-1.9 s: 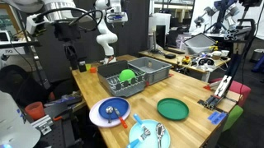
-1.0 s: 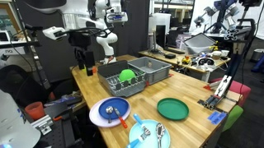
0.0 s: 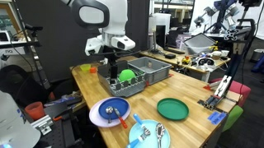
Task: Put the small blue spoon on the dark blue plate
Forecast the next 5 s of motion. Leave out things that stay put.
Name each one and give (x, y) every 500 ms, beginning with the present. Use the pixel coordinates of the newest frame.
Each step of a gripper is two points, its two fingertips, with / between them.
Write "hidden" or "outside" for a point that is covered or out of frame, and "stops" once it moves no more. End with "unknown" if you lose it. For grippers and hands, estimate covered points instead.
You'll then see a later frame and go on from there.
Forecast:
gripper: (113, 83)/(111, 74) (114, 85)/(114, 74) (124, 98)/(129, 86) (125, 105)/(133, 93) (125, 106)/(134, 95) (129, 113)/(141, 104) (133, 116)/(146, 109) (133, 120)/(147, 113) (132, 120)/(145, 113) (135, 120)/(144, 116) (140, 119)/(144, 118)

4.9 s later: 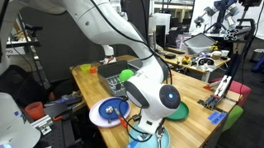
small blue-handled spoon: hidden hidden hidden (136, 97) (118, 95) (113, 94) (105, 92) (101, 96) (103, 100) (104, 104) (104, 104)
gripper: (139, 119)/(143, 117) (146, 121)/(150, 119) (145, 110)/(149, 107) (127, 98)/(129, 95) (108, 98)/(109, 94) (107, 98)/(108, 94) (101, 95)/(101, 91) (93, 100)/(92, 97) (97, 104)/(96, 101) (98, 106)/(98, 100) (102, 105)/(102, 94)

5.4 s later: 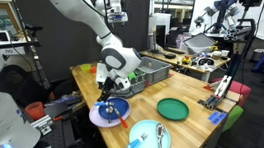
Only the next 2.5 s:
gripper: (99, 101)/(100, 90) (99, 101)/(99, 90) (99, 101)/(99, 90) (101, 102)/(102, 91) (104, 105)/(105, 94) (106, 107)/(108, 96)

